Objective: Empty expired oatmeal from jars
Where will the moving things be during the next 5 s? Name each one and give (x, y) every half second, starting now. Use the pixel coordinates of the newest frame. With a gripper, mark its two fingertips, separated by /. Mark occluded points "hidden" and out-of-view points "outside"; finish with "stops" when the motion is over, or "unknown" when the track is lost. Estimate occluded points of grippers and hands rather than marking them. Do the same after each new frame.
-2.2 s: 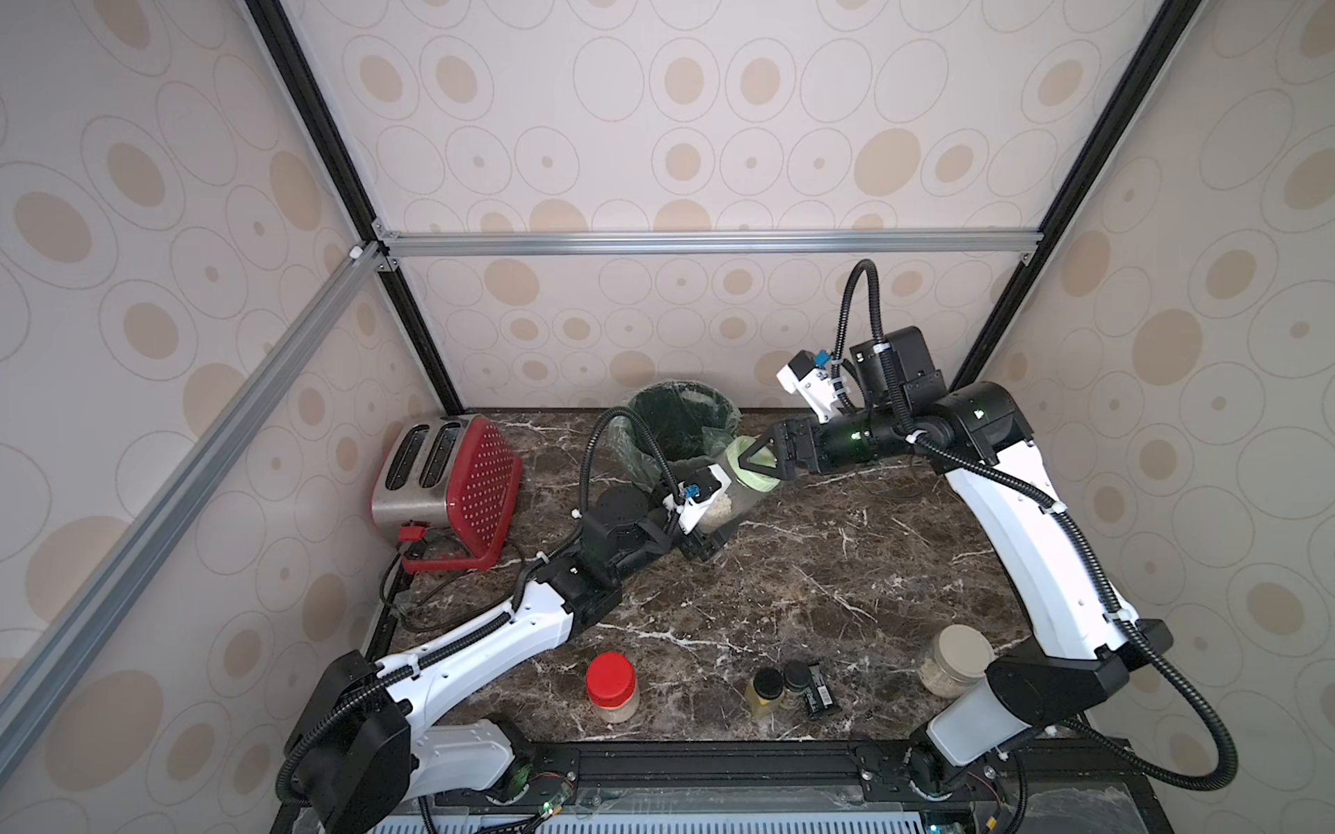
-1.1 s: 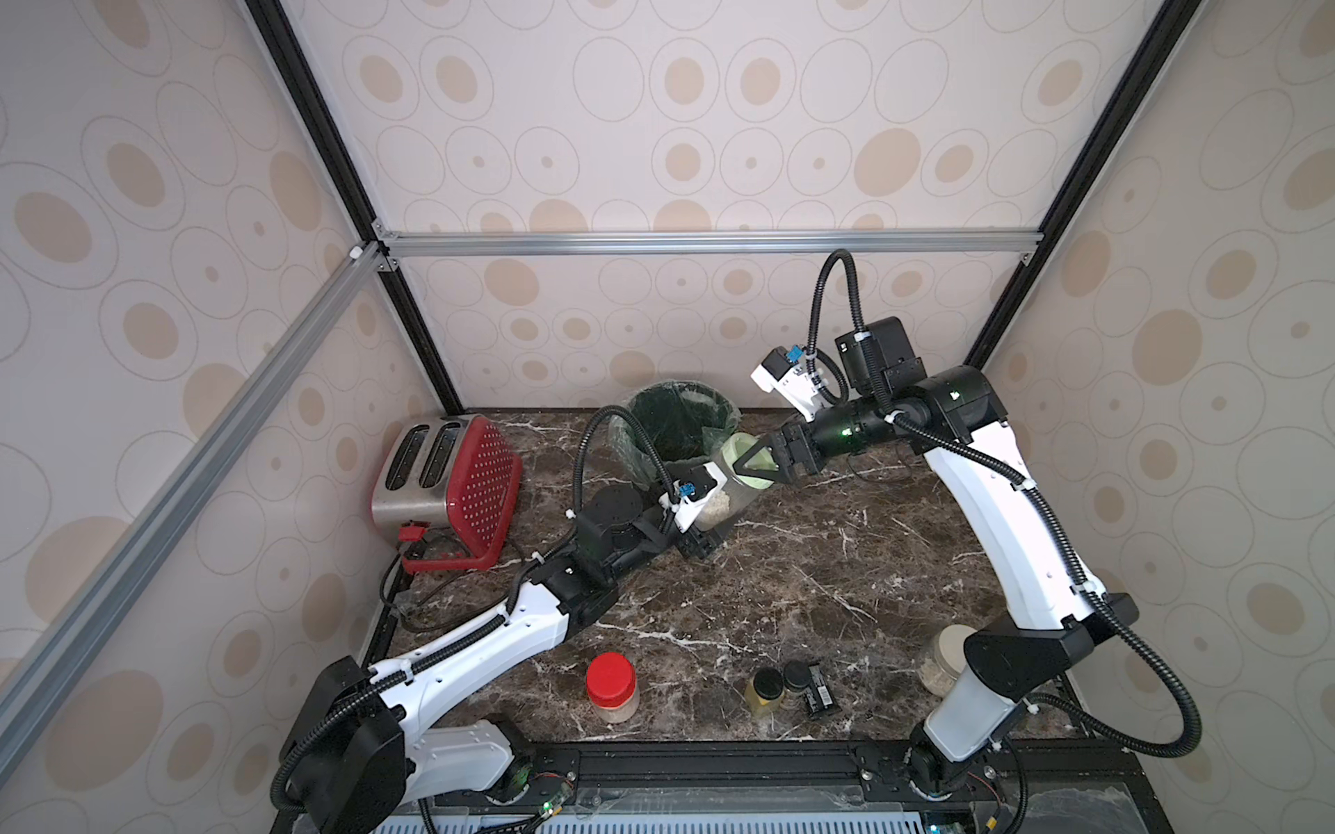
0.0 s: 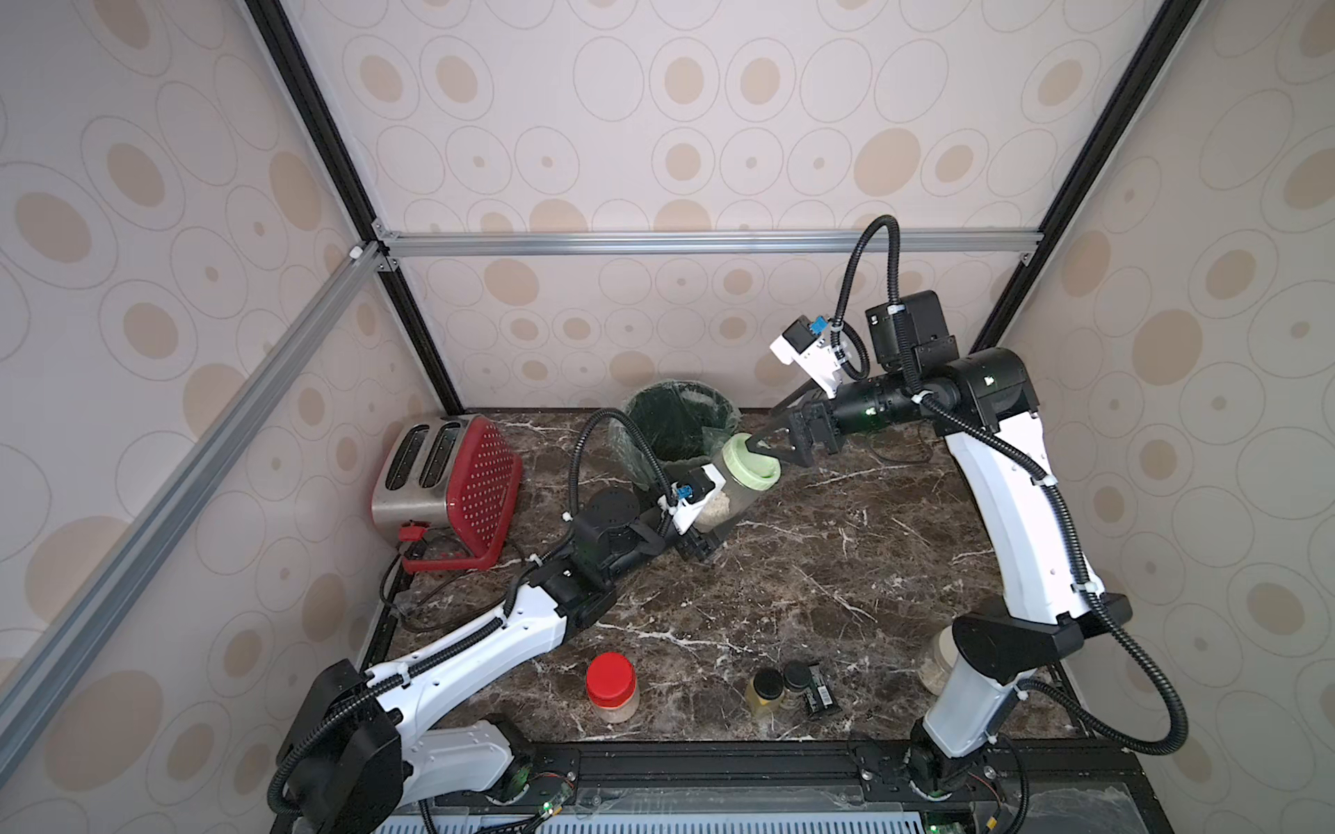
robot's right gripper: (739, 444)/(763, 414) (734, 444)/(774, 431) (721, 458)/(761, 447) (715, 465)/(752, 452) (719, 466)/(746, 447) (741, 498)/(739, 445) (742, 501)/(738, 434) (734, 440)/(770, 407) (734, 461)/(774, 448) (718, 466)/(757, 453) (716, 469)/(749, 458)

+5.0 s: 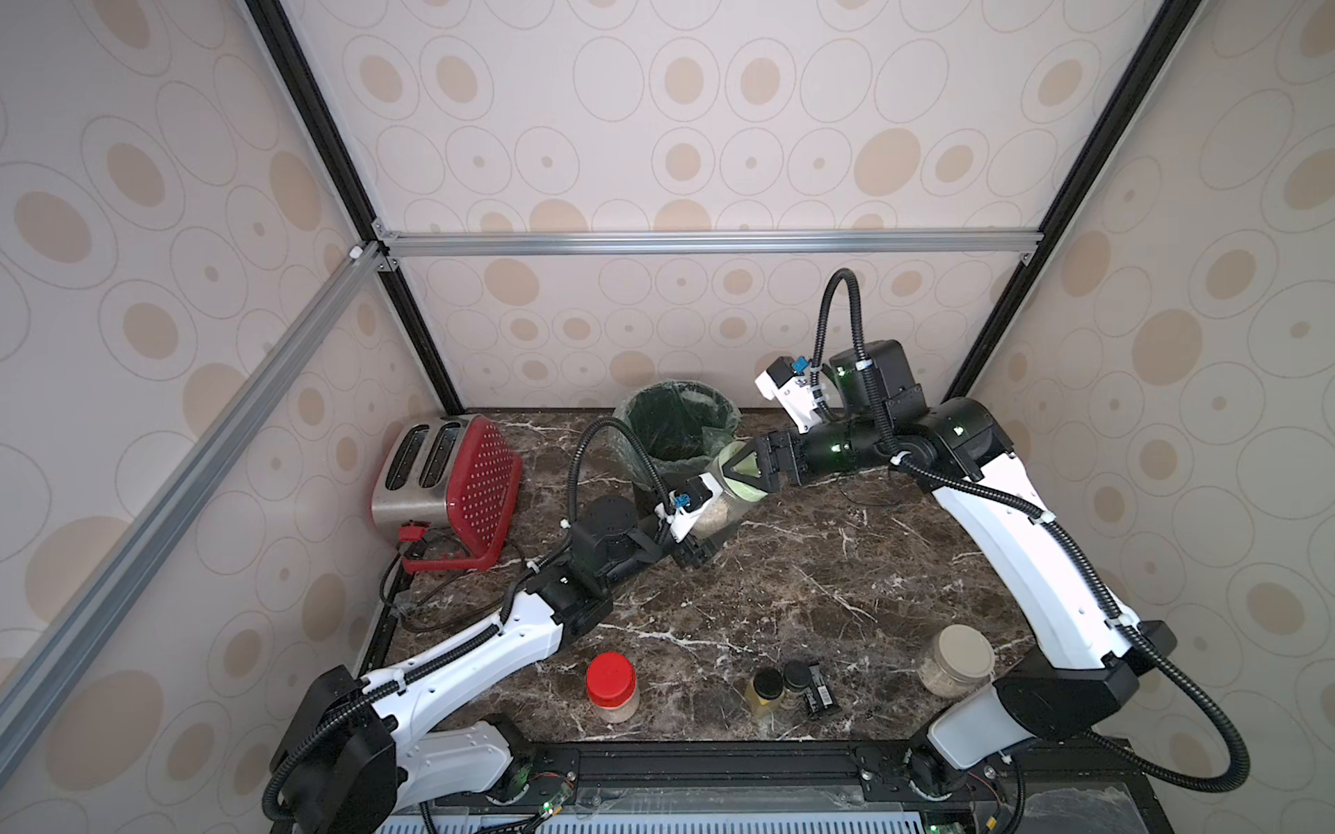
clear oatmeal jar: (722, 492) (715, 491) (708, 490) (698, 485) (684, 471) (647, 420) (639, 391) (624, 382) (628, 388) (630, 392) (636, 398)
light green jar lid: (743, 471) (769, 482) (796, 492) (799, 544) (807, 562) stops
robot's left gripper: (705, 474)/(739, 518) (703, 471)/(737, 516) (693, 475)/(728, 518) (673, 475)/(712, 515) (662, 466)/(703, 503) (614, 412)/(661, 437) (615, 389)/(658, 416) (593, 379)/(636, 400) (598, 383)/(640, 404) (598, 388)/(640, 410) (608, 391)/(648, 417)
robot's right gripper: (716, 469)/(749, 458) (717, 460)/(748, 447) (769, 469)/(802, 467) (781, 542)/(817, 544) (785, 551)/(830, 551) (771, 484)/(816, 485) (733, 421)/(771, 417) (704, 380)/(741, 382) (716, 401)/(748, 397) (730, 402)/(764, 395) (714, 399)/(749, 387)

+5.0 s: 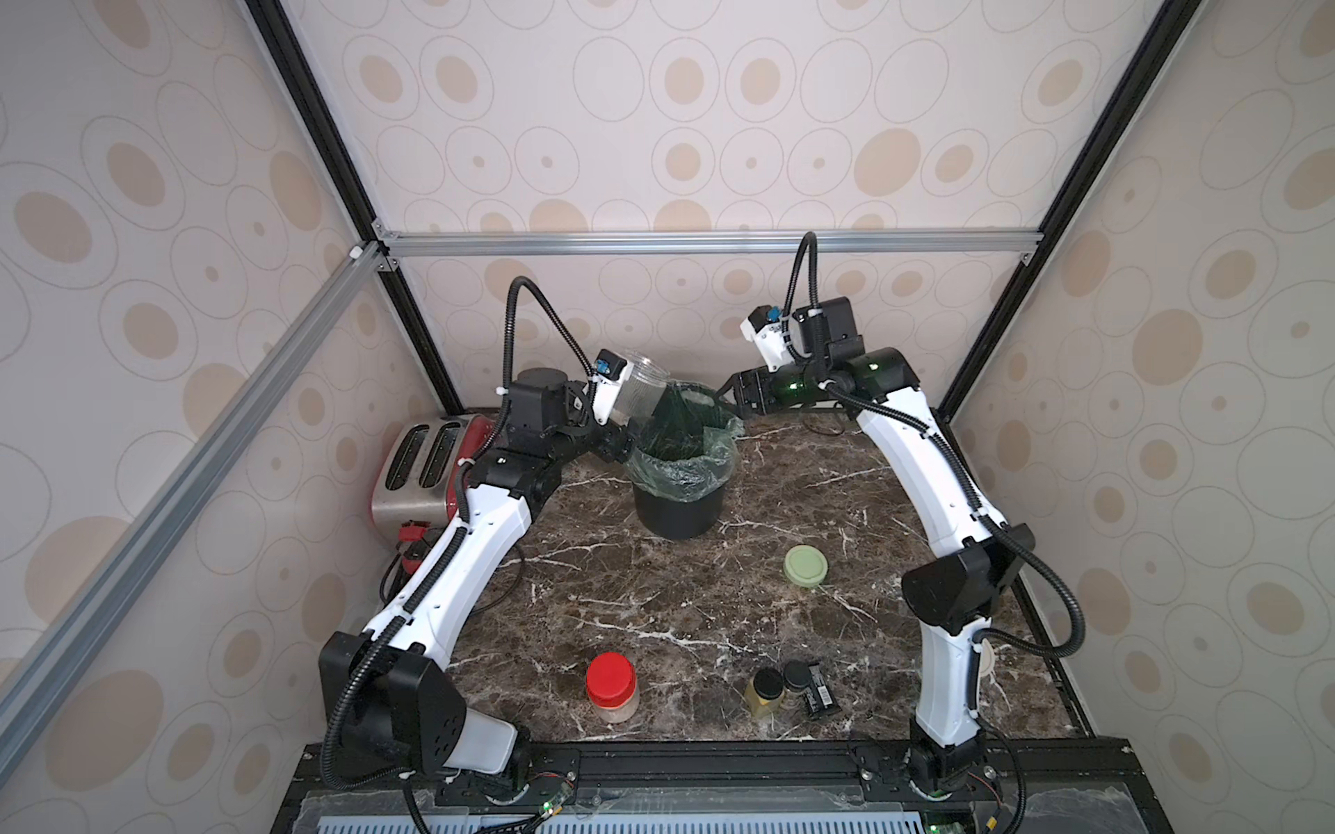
robot's left gripper: (609, 392)/(649, 419) (626, 395)/(662, 427) (634, 397)/(668, 431) (618, 389)/(665, 430) (612, 378)/(663, 418) (631, 377)/(672, 413) (632, 375)/(671, 410) (628, 379)/(668, 412) (617, 407)/(658, 431) (605, 390)/(650, 402) (619, 399)/(666, 399)
robot's right gripper: (712, 396)/(747, 383) (654, 405)/(677, 382) (631, 405)/(647, 387) (634, 397)/(648, 392) (659, 361)/(669, 378) (655, 361)/(663, 382) (650, 360)/(657, 382) (648, 364)/(655, 385) (664, 382)/(675, 404) (703, 388)/(728, 386) (712, 430)/(739, 398)

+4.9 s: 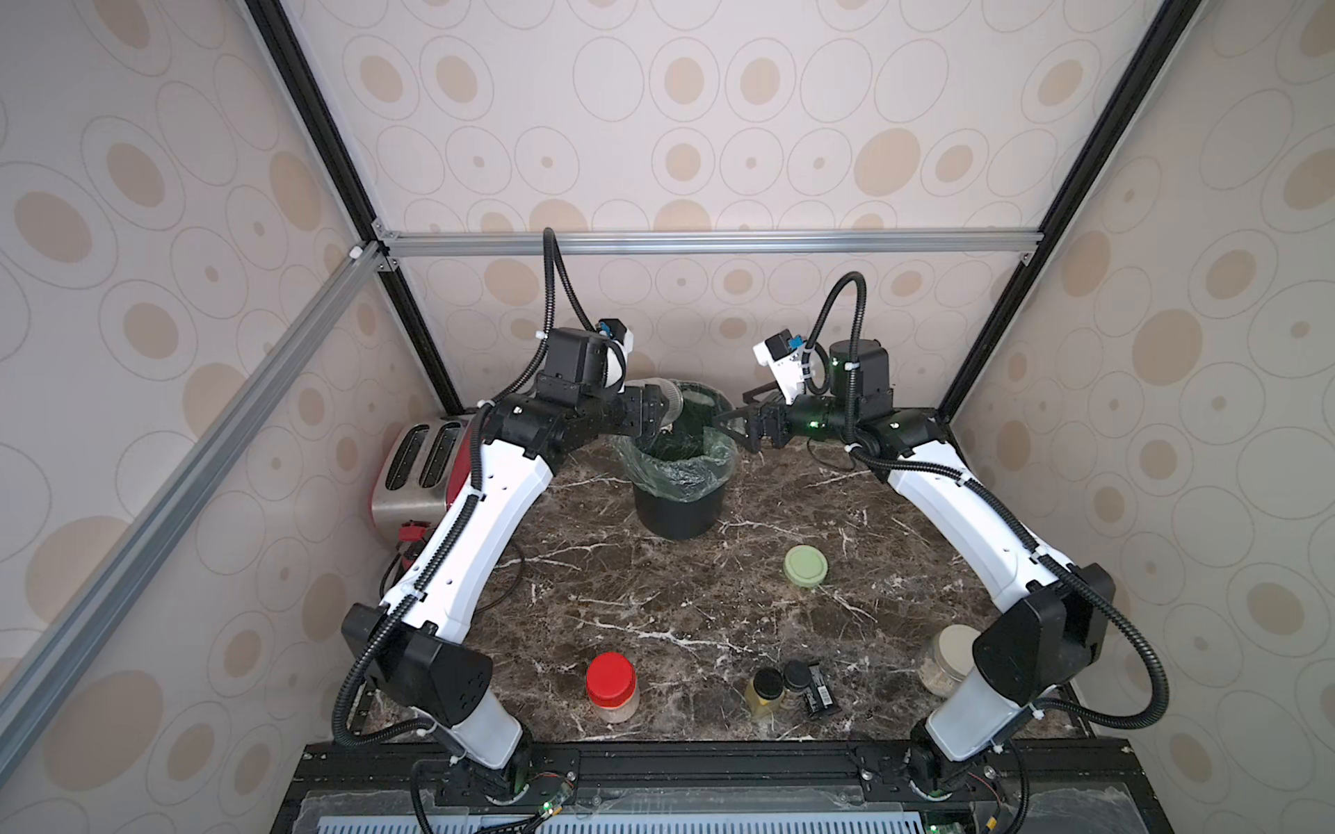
clear oatmeal jar: (649, 404) (658, 402) (663, 403) (665, 407) (664, 407) (662, 407) (671, 390) (665, 396) (673, 418) (697, 421) (686, 423)
robot's left gripper: (617, 400)/(663, 403) (630, 386)/(678, 384) (637, 394)/(685, 394) (636, 408)/(682, 396) (633, 417)/(670, 387) (647, 432)/(672, 391) (653, 402)/(680, 362) (631, 402)/(677, 387) (631, 406)/(678, 412) (653, 399)/(696, 417) (652, 410)/(698, 426)
robot's right gripper: (711, 422)/(740, 396) (710, 428)/(733, 383) (697, 444)/(712, 387) (693, 444)/(709, 389) (693, 446)/(710, 391) (693, 445)/(711, 390) (692, 442)/(711, 387) (693, 441)/(713, 386) (693, 442)/(713, 389) (699, 451)/(721, 399) (706, 457)/(731, 409)

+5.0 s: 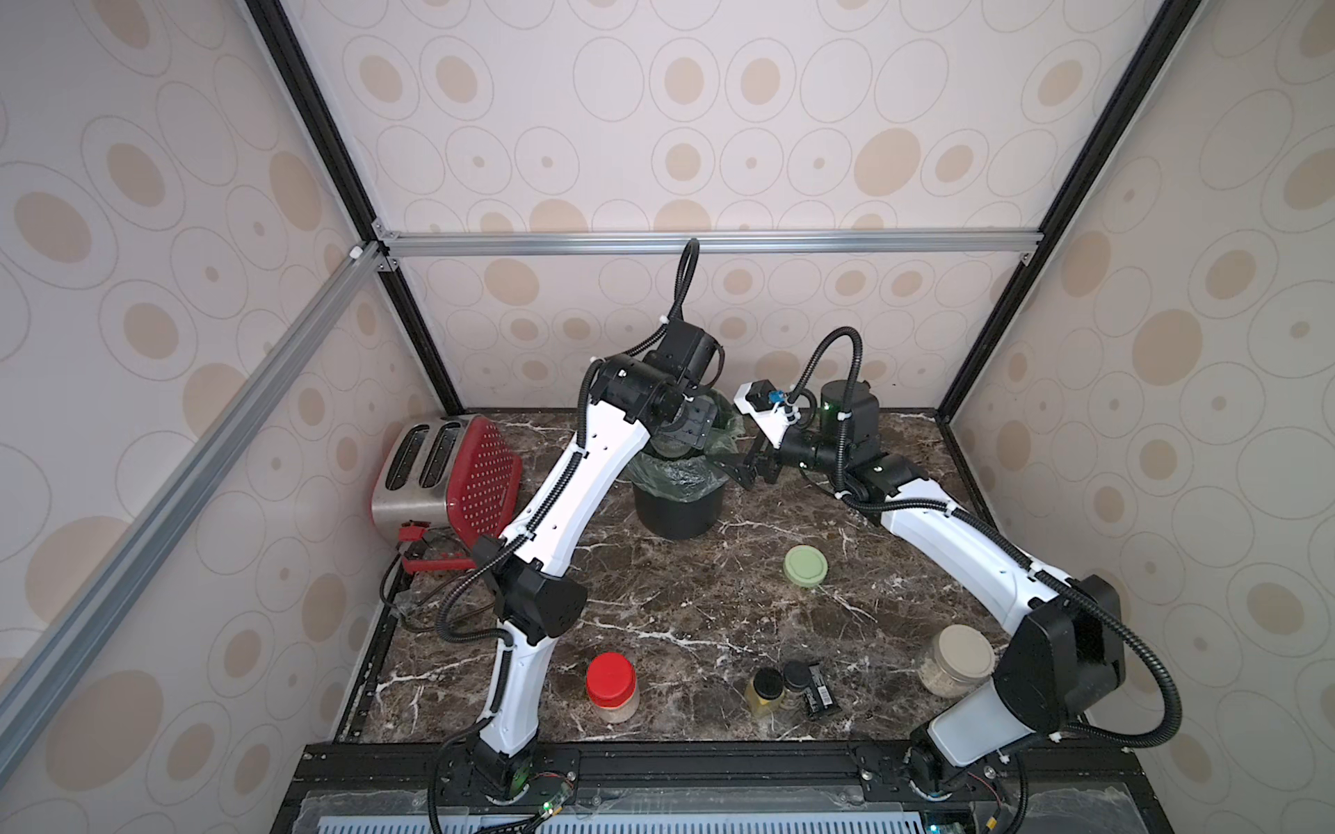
clear oatmeal jar: (686, 423) (695, 427) (692, 426) (690, 424) (688, 423) (688, 425) (688, 425) (685, 416) (682, 392) (704, 369) (724, 351)
robot's left gripper: (652, 410)/(698, 426) (661, 417)/(706, 433) (656, 405)/(704, 420) (669, 427)/(712, 443) (657, 409)/(702, 425) (658, 412)/(703, 428) (654, 412)/(698, 429) (647, 401)/(695, 412) (660, 392)/(701, 381) (689, 367)/(716, 350) (706, 361)/(722, 339)
robot's right gripper: (706, 457)/(731, 409) (707, 458)/(732, 411) (707, 461)/(732, 413) (707, 461)/(732, 414) (706, 459)/(731, 413) (708, 455)/(735, 412) (711, 447)/(742, 407) (730, 418)/(766, 394) (738, 387)/(757, 399) (747, 370)/(746, 398) (748, 351)/(739, 381)

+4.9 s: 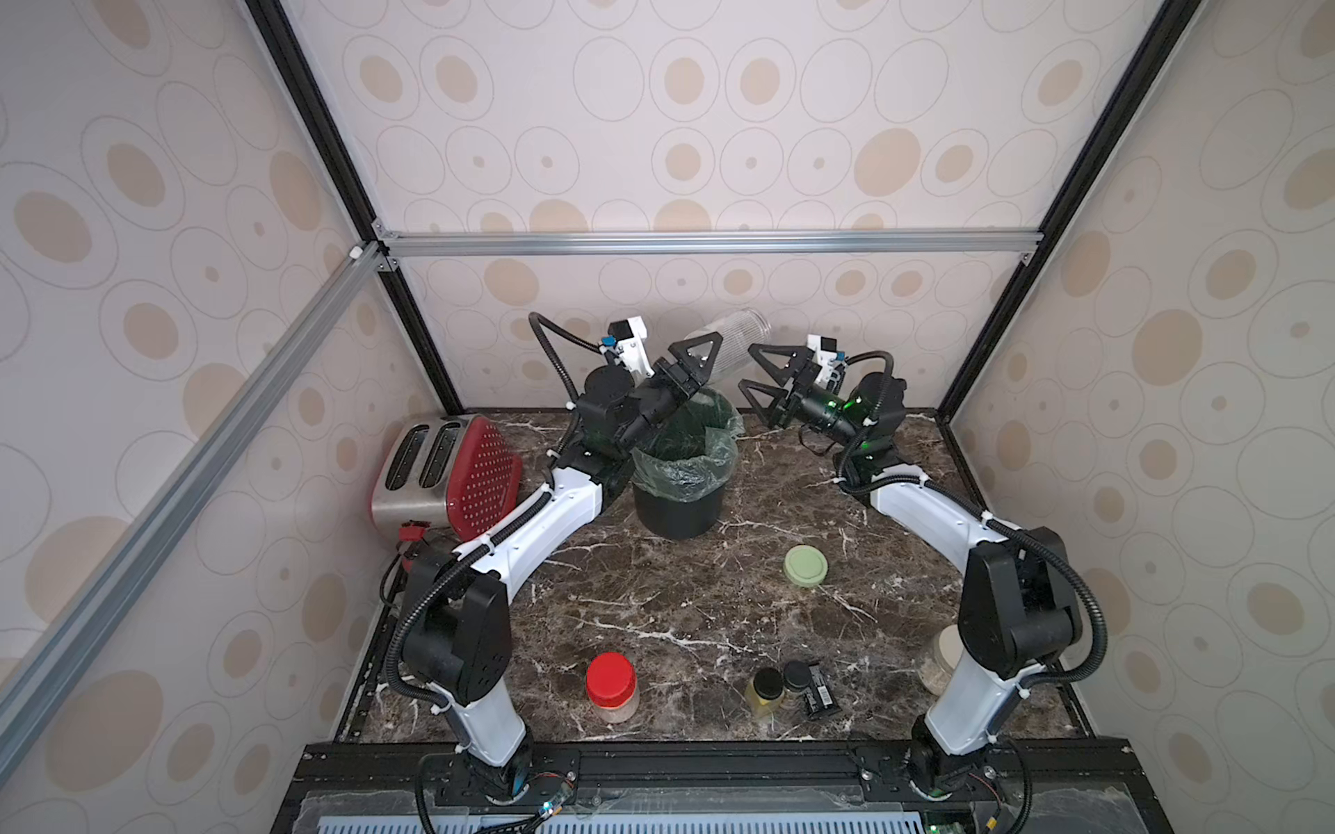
clear oatmeal jar: (722, 350) (732, 355) (744, 369) (761, 449) (774, 552) (776, 558) (791, 551) (819, 546) (822, 546) (822, 546) hidden
robot's left gripper: (704, 358)/(721, 337) (718, 360)/(732, 339) (717, 371)/(735, 346) (686, 405)/(721, 387) (662, 461)/(705, 448) (660, 463)/(704, 452) (656, 465)/(701, 453) (654, 463)/(700, 452) (650, 465)/(697, 454) (615, 500)/(668, 488) (550, 573)/(599, 542)
robot's right gripper: (749, 355)/(741, 384) (750, 330)/(739, 356) (743, 337)/(736, 361) (768, 411)/(793, 421) (749, 550)/(784, 537) (743, 554)/(778, 535) (765, 542)/(804, 529) (801, 531)/(843, 528) (801, 533)/(852, 529) (787, 514)/(839, 505) (639, 624)/(664, 567)

